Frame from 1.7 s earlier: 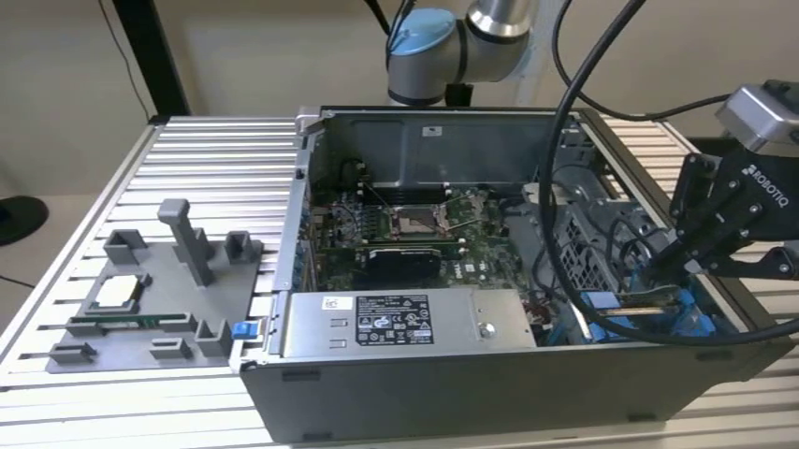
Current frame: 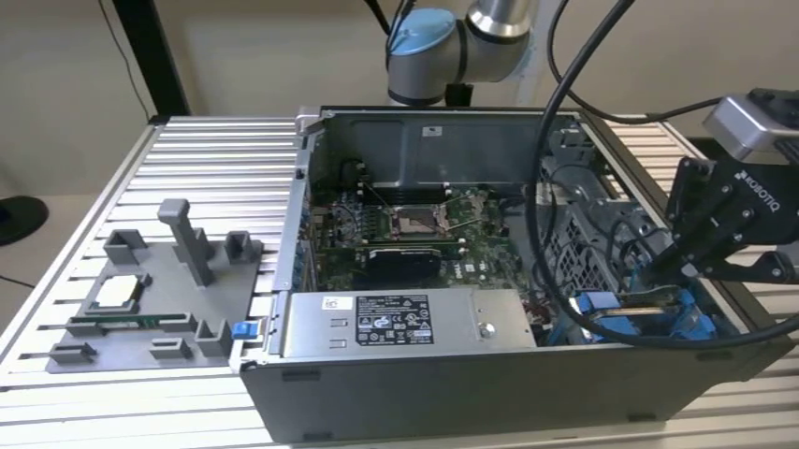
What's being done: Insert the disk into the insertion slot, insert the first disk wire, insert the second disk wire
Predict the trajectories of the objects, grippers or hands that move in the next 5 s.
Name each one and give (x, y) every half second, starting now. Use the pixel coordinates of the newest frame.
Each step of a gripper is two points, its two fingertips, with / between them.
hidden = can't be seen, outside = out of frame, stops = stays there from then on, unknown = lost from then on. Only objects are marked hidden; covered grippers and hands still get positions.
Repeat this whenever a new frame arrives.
gripper: (662, 272)/(662, 272) (661, 275)/(661, 275) (664, 277)/(664, 277) (663, 280)/(663, 280) (669, 289)/(669, 289) (667, 287)/(667, 287) stops

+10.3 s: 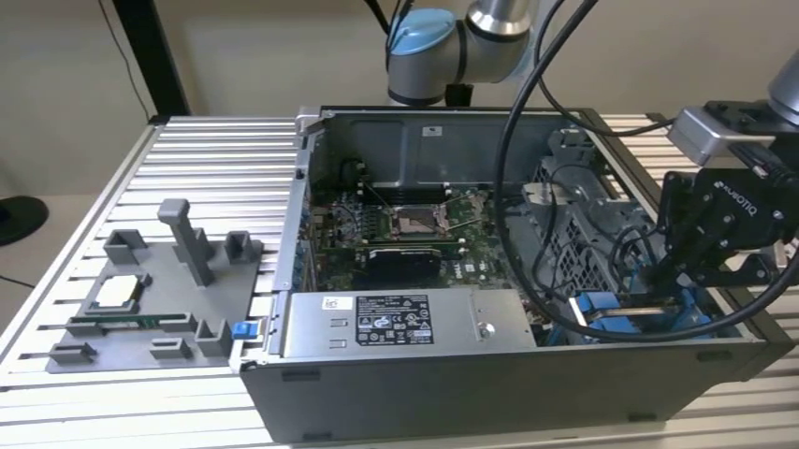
gripper: (661, 285)/(661, 285) (660, 284)/(660, 284) (660, 284)/(660, 284) (661, 284)/(661, 284) (661, 284)/(661, 284) (660, 284)/(660, 284) (660, 285)/(660, 285) (658, 285)/(658, 285) (656, 288)/(656, 288) (654, 291)/(654, 291) (639, 251)/(687, 320)

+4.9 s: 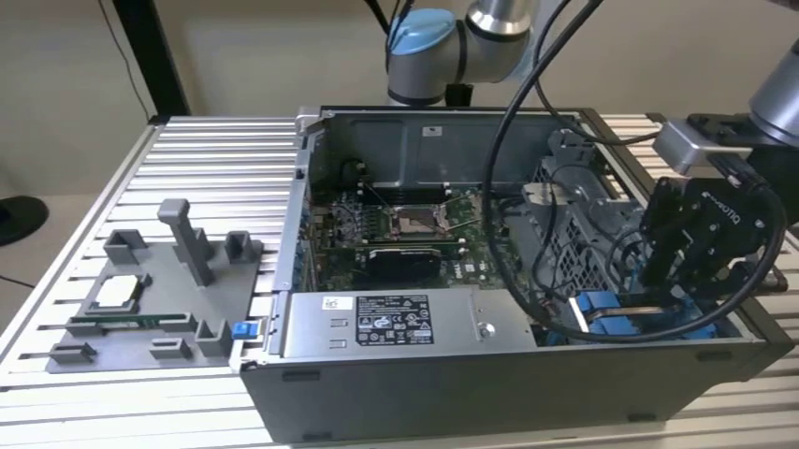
blue disk data cable: (639, 278) (642, 276) (647, 273) (652, 270) stops
gripper: (639, 251)/(687, 320) (642, 247)/(691, 316) (649, 236)/(701, 306) (656, 225)/(711, 295) (660, 220)/(716, 290) (661, 217)/(719, 287) (664, 217)/(722, 287) (666, 217)/(727, 287) (666, 213)/(726, 284) (669, 210)/(729, 281) (674, 211)/(736, 282)

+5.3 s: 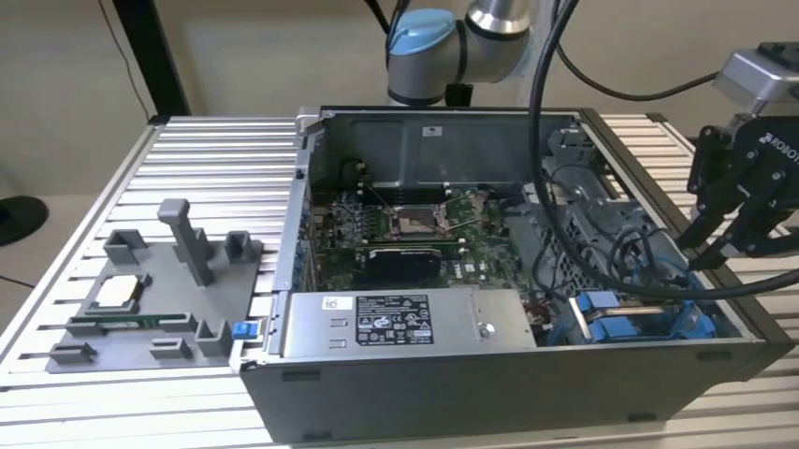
gripper: (676, 210)/(739, 281) (683, 210)/(748, 281) (685, 213)/(752, 284) (683, 214)/(748, 286) (683, 215)/(748, 288) (684, 218)/(749, 292) (683, 218)/(747, 292) (682, 218)/(745, 292) (681, 218)/(744, 292) (700, 260)/(700, 260) (700, 260)/(700, 260)

